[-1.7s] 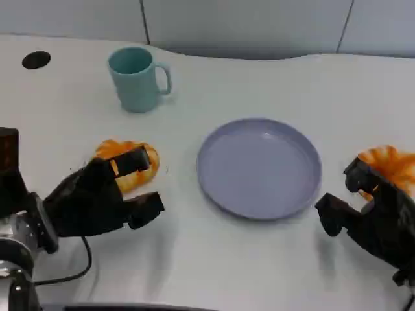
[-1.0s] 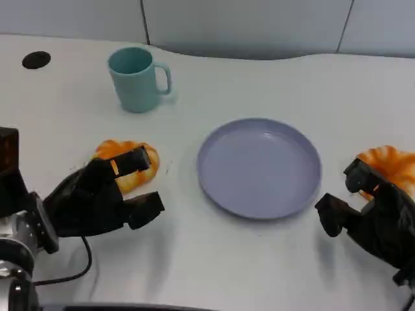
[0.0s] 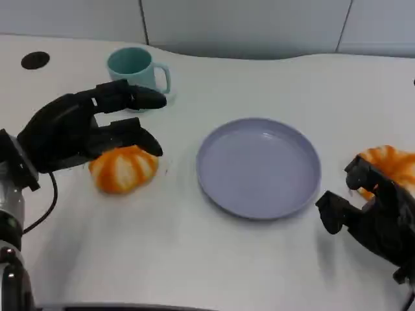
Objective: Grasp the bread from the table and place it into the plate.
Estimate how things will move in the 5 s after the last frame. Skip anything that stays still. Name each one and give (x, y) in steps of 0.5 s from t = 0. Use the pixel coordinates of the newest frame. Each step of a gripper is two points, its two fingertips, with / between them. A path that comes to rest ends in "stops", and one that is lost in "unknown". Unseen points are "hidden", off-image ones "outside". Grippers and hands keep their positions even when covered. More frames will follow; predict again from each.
orange-striped bread bun: (124, 167) (124, 167) (123, 167) (116, 167) (115, 168) hidden (86, 174) (76, 174) (75, 174) (75, 175) (74, 177)
left gripper: (138, 125)/(165, 101) (157, 136)/(177, 94) (165, 150)/(180, 96) (137, 174)/(151, 131) (136, 173)/(149, 126) (143, 155)/(158, 97) (132, 146)/(150, 89) (115, 149)/(128, 89) (113, 169)/(115, 117) (109, 189)/(100, 141) (105, 193)/(89, 149)

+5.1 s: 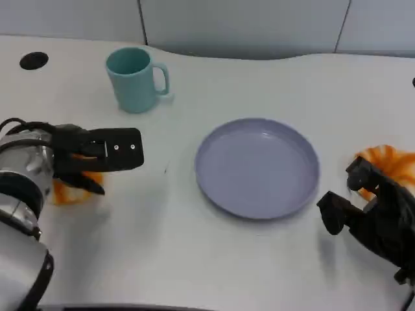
orange-striped bread bun: (73, 178) (73, 178) (75, 182) (78, 182) (88, 178) (99, 158) (113, 130) (123, 117) (206, 97) (267, 106) (268, 135)
left gripper: (104, 193)/(88, 150) (106, 192)/(86, 150) (93, 191)/(86, 152) (95, 190)/(87, 151) (108, 183)/(104, 144) (123, 167)/(121, 126) (133, 139)/(137, 103) (139, 128)/(149, 97) (217, 118)/(235, 87) (267, 123)/(296, 91) (267, 134)/(303, 43)

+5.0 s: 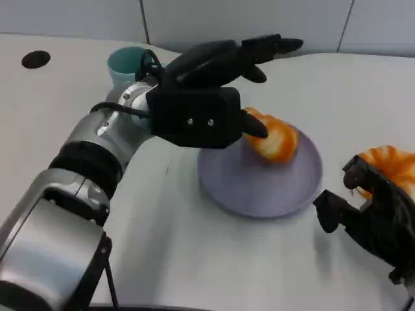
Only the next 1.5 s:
orange-striped bread bun: (268, 135) (254, 150) stops
left gripper: (267, 134)/(303, 43) (202, 113)/(224, 45) (93, 102)/(163, 86) (108, 130)/(175, 125)

